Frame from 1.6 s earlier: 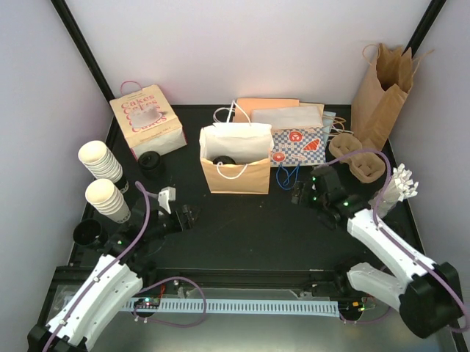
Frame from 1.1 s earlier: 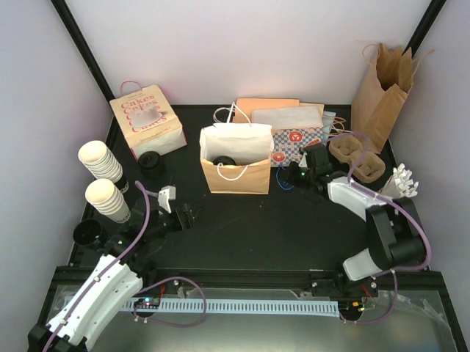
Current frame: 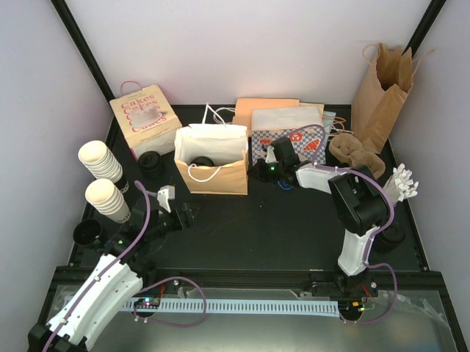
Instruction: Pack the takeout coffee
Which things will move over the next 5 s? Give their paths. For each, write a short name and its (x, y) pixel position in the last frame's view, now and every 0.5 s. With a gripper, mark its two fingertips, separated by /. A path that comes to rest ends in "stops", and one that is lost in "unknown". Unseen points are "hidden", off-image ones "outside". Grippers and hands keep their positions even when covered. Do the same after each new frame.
black paper cup with white interior: (96, 156) (96, 156) (96, 156) (96, 156) (96, 156) hidden hidden hidden hidden (88, 141) (114, 151)
left gripper: (200, 207)/(195, 219) (195, 204)/(191, 216) (185, 197)/(182, 210) (165, 181)/(166, 197) (145, 166)/(149, 183) (123, 139)/(126, 155) (112, 140)/(108, 156) (109, 144)/(104, 158) (107, 144)/(103, 158) (102, 126)/(95, 140) (117, 142)/(115, 159)
right gripper: (248, 170)/(248, 175) (274, 172)/(274, 182) (292, 173)/(291, 186) (296, 173)/(296, 187) (301, 172)/(301, 188) (301, 172)/(301, 188) (297, 173)/(297, 188) (295, 173)/(295, 188) stops

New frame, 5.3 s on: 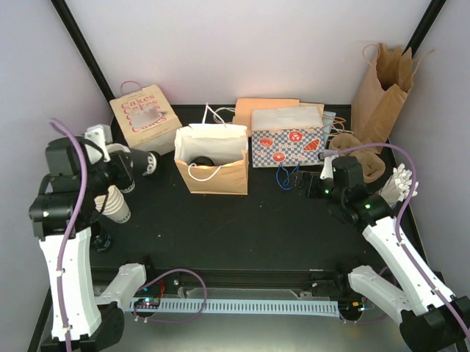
black paper cup with white interior: (132, 159) (170, 197) (197, 221) (230, 224) (244, 225) stops
left gripper: (128, 155)/(131, 172) (164, 183)/(160, 207) (196, 208)/(190, 230) (243, 213)/(234, 233) (261, 215)/(252, 235) (259, 215)/(250, 236) (257, 215)/(248, 237) (229, 198)/(223, 218) (217, 196)/(209, 218) (213, 198)/(204, 223) (215, 199)/(204, 224)
right gripper: (293, 173)/(292, 188) (292, 173)/(291, 189) (297, 172)/(294, 191) (300, 172)/(296, 191) (303, 171)/(298, 191) (305, 170)/(300, 190) (307, 168)/(301, 189) (310, 170)/(304, 190) (315, 169)/(308, 188) (316, 169)/(308, 188) (328, 177)/(327, 195)

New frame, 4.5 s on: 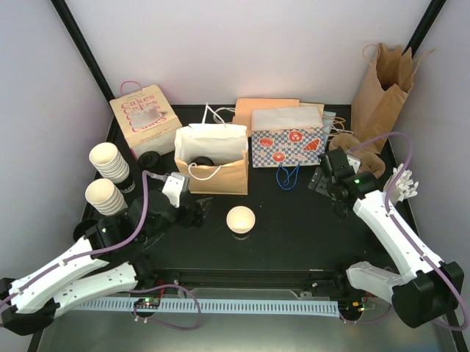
left gripper: (213, 198)/(203, 223) (215, 200)/(204, 224) (217, 201)/(205, 225) (219, 203)/(206, 227) (221, 209)/(206, 231) (219, 212)/(204, 233) (218, 214)/(203, 235) stops
right gripper: (316, 169)/(308, 188) (329, 178)/(328, 195) (342, 186)/(347, 203) (356, 197)/(365, 212) (371, 211)/(378, 228) (376, 216)/(382, 233) (381, 219)/(384, 236) (382, 221)/(386, 238) (383, 221)/(386, 238) (384, 219)/(388, 237) (386, 217)/(389, 236)

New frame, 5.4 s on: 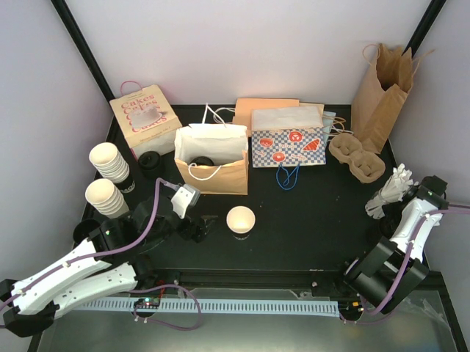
black plastic lid: (393, 227) (396, 224) (406, 214) (415, 203) (399, 181) (354, 163) (295, 187) (269, 200) (254, 210) (247, 216) (244, 218)
left gripper: (218, 216)/(203, 237) (218, 216)/(203, 237) (218, 217)/(203, 237) (217, 217)/(203, 237) (219, 216)/(205, 236) (221, 213)/(209, 233) (220, 204)/(213, 223) (220, 206)/(214, 223) (221, 209)/(216, 223) stops
right gripper: (386, 216)/(389, 235) (389, 213)/(393, 231) (395, 204)/(401, 222) (401, 195)/(410, 214) (387, 171)/(392, 192) (350, 153)/(348, 173) (290, 177)/(289, 197) (262, 192)/(266, 210) (244, 204)/(253, 222) (236, 214)/(248, 230) (232, 218)/(245, 233)

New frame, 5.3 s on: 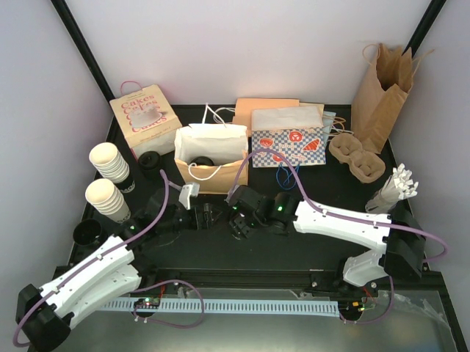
left gripper: (222, 211)/(217, 224) (225, 212)/(219, 224) (225, 212)/(220, 224) (225, 212)/(219, 224) (224, 211)/(218, 223) (222, 208)/(217, 221) (226, 207)/(222, 220) (230, 206)/(227, 220) stops

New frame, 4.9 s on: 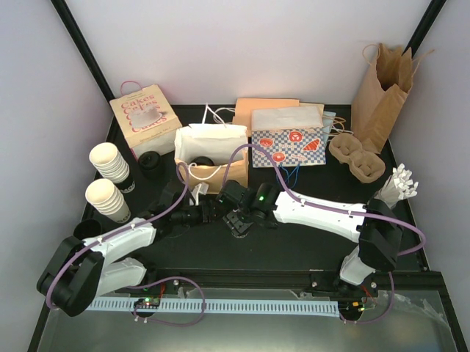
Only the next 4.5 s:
right gripper: (224, 220)/(240, 235) (224, 220)/(240, 235) (224, 222)/(240, 237) (224, 223)/(241, 237) (223, 223)/(241, 238) (223, 224)/(241, 239) (222, 227)/(239, 243) (233, 212)/(247, 231) (244, 202)/(254, 222) (248, 203)/(257, 223)

